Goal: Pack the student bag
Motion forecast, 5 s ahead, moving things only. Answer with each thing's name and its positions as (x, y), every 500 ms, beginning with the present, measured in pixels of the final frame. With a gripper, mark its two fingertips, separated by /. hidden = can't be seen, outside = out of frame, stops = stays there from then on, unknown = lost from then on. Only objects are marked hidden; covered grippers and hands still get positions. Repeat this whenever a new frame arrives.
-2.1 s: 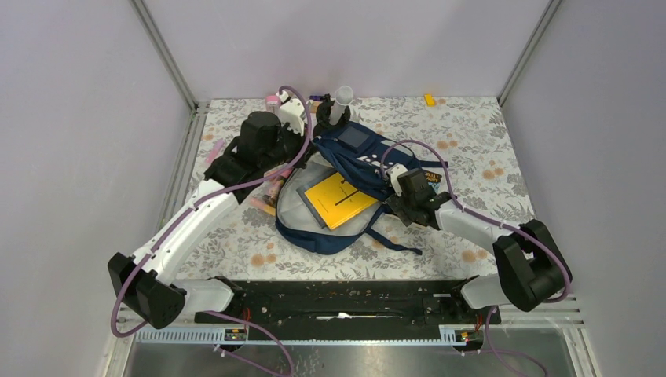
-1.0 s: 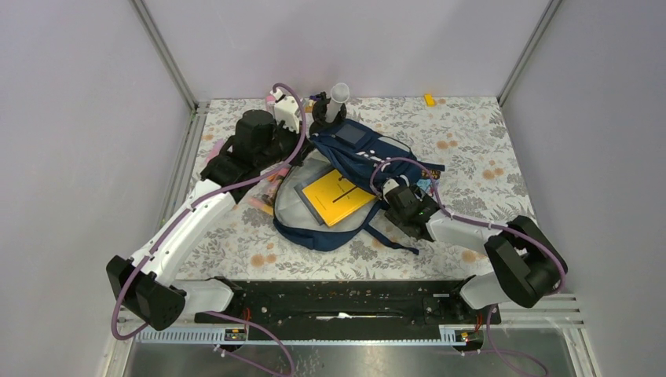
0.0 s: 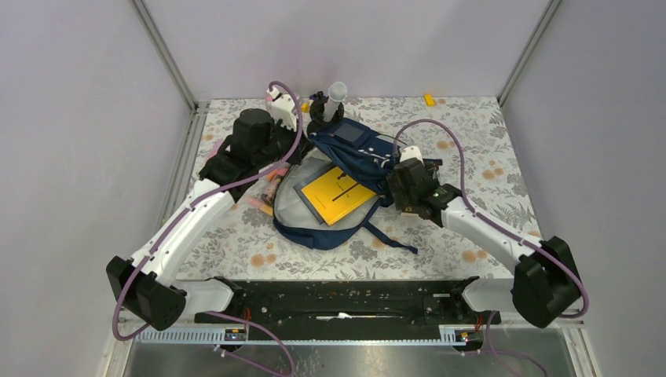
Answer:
black Treehouse paperback book: (421, 186) (423, 185) (424, 184) (426, 181) hidden hidden (435, 185) (436, 186) (438, 186) (440, 185) (441, 179)
robot's left gripper: (312, 143)/(313, 143) (312, 143)/(313, 143) (314, 144)/(314, 144) (314, 143)/(314, 143) (314, 143)/(314, 143) (314, 143)/(316, 144) (334, 141)/(356, 153) (389, 175)/(409, 177) (384, 172)/(404, 173) (380, 167)/(399, 169) (379, 168)/(398, 170)
robot's right gripper: (404, 196)/(428, 189) (396, 210)/(420, 207) (401, 206)/(423, 205) (417, 205)/(421, 205) (437, 201)/(437, 201) (435, 198)/(435, 198) (446, 190)/(446, 190) (433, 194)/(453, 198) (416, 199)/(444, 202) (432, 203)/(455, 203) (441, 198)/(458, 195)

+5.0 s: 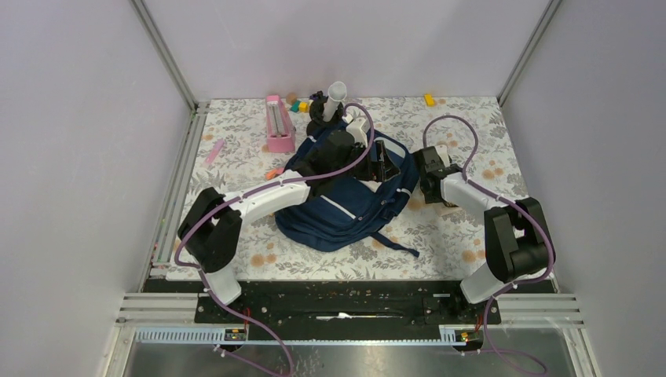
black Treehouse paperback book: (441, 178) (445, 180) (446, 179) (441, 185) (435, 194) (431, 198) (431, 196) (435, 185) (423, 169) (392, 174) (357, 183)
robot's left gripper: (379, 168)/(398, 170) (380, 166)/(399, 168) (379, 165)/(398, 167) (388, 164)/(407, 163) (416, 180)/(434, 175) (424, 186)/(442, 180) (440, 196)/(440, 196) (441, 176)/(441, 176) (424, 160)/(424, 161) (397, 170)/(397, 171) (355, 178)/(355, 178)
robot's right gripper: (440, 198)/(458, 196) (446, 199)/(457, 196) (452, 194)/(452, 194) (451, 186)/(451, 186) (437, 201)/(437, 201) (434, 205)/(434, 205) (425, 206)/(446, 206) (445, 175)/(477, 182) (448, 178)/(477, 186) (407, 182)/(421, 185) (390, 191)/(405, 198)

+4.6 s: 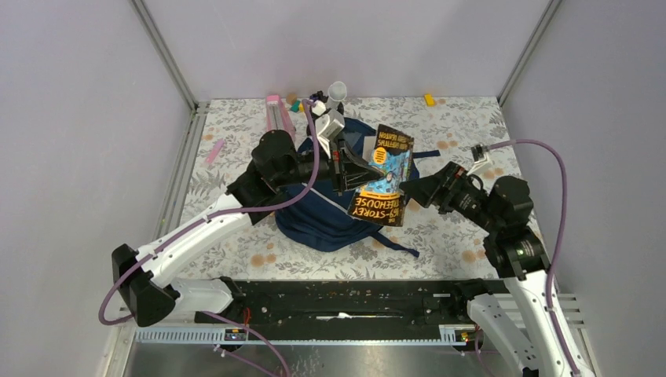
black Treehouse paperback book: (383, 175) (353, 188) (349, 195) (354, 193) (387, 184) (420, 175) (426, 176) (424, 181) (423, 184) (422, 188) (425, 202)
robot's left gripper: (384, 173)/(384, 173) (350, 185)/(350, 185) (340, 191)/(341, 191) (341, 190)/(341, 190) (333, 190)/(344, 194) (324, 198)/(341, 220) (309, 222)/(319, 247) (302, 216)/(312, 236) (308, 216)/(320, 240) (314, 222)/(317, 227) (323, 207)/(323, 207)
robot's right gripper: (400, 183)/(414, 187) (387, 195)/(402, 201) (364, 204)/(379, 208) (352, 202)/(361, 205) (362, 196)/(364, 196) (425, 175)/(428, 176) (425, 188)/(428, 189) (425, 189)/(428, 190) (423, 192)/(426, 193) (422, 196)/(425, 197) (426, 210)/(429, 210)

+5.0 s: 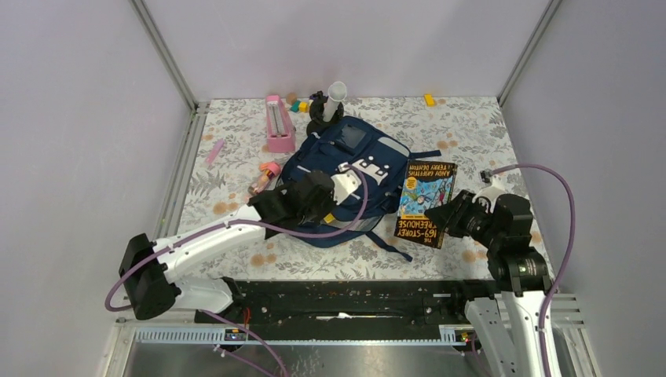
navy blue backpack: (346, 181) (352, 180) (359, 180) stops
black Treehouse paperback book: (426, 203) (403, 211) (380, 220) (362, 219) (359, 205) (362, 195) (362, 190) (369, 194) (371, 196) (363, 189) (357, 185)
robot's left gripper: (326, 203)/(326, 203) (359, 181)/(359, 181) (380, 181)/(380, 181) (375, 185)/(375, 186) stops
robot's right gripper: (427, 211)/(430, 212) (410, 250)/(413, 249) (386, 255)/(388, 256) (364, 217)/(366, 219) (360, 210)/(362, 212) (364, 196)/(365, 198) (368, 188)/(376, 194) (372, 195)/(392, 203) (381, 203)/(397, 209) (377, 210)/(379, 211) (368, 194)/(368, 194)

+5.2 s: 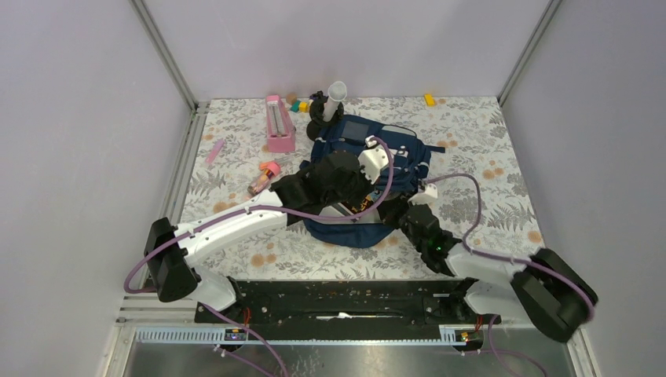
black Treehouse paperback book: (356, 185) (352, 186) (338, 189) stops
yellow notebook: hidden (356, 190) (344, 192) stops
robot's left gripper: (374, 187)/(374, 188) (364, 180)/(364, 181) (340, 184)/(340, 184) (335, 185)/(335, 185) stops
robot's right gripper: (377, 203)/(379, 203) (415, 201)/(433, 206) (396, 206)/(411, 209) (388, 207)/(402, 208) (386, 202)/(399, 202) (388, 199)/(397, 199) (389, 204)/(400, 205) (384, 200)/(396, 200) (388, 200)/(389, 201) (385, 204)/(391, 204) (386, 207)/(387, 207)

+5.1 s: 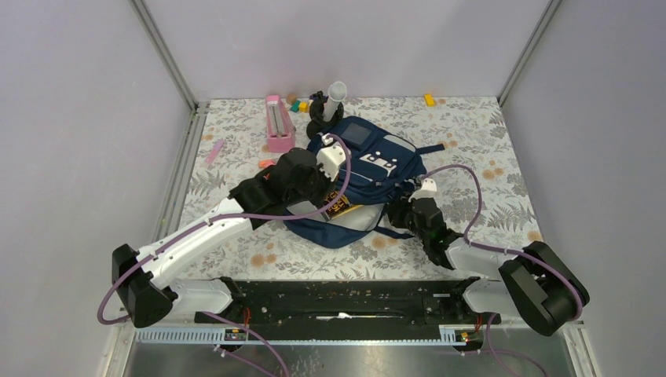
robot's left gripper: (334, 186)/(335, 187) (335, 188)/(335, 189) (339, 193)/(339, 194) (352, 212)/(353, 213) (352, 213)/(352, 213) (350, 210)/(350, 210) (347, 210)/(348, 210) (346, 210)/(346, 210) (345, 209)/(346, 209) (345, 205)/(361, 227) (321, 218)/(348, 233)
robot's right gripper: (387, 207)/(387, 207) (392, 213)/(392, 213) (384, 222)/(384, 222) (369, 229)/(369, 229) (389, 226)/(391, 226) (386, 223)/(402, 223) (380, 221)/(393, 219) (375, 220)/(379, 219) (378, 219)/(380, 219) (379, 228)/(382, 228) (385, 235)/(399, 235)

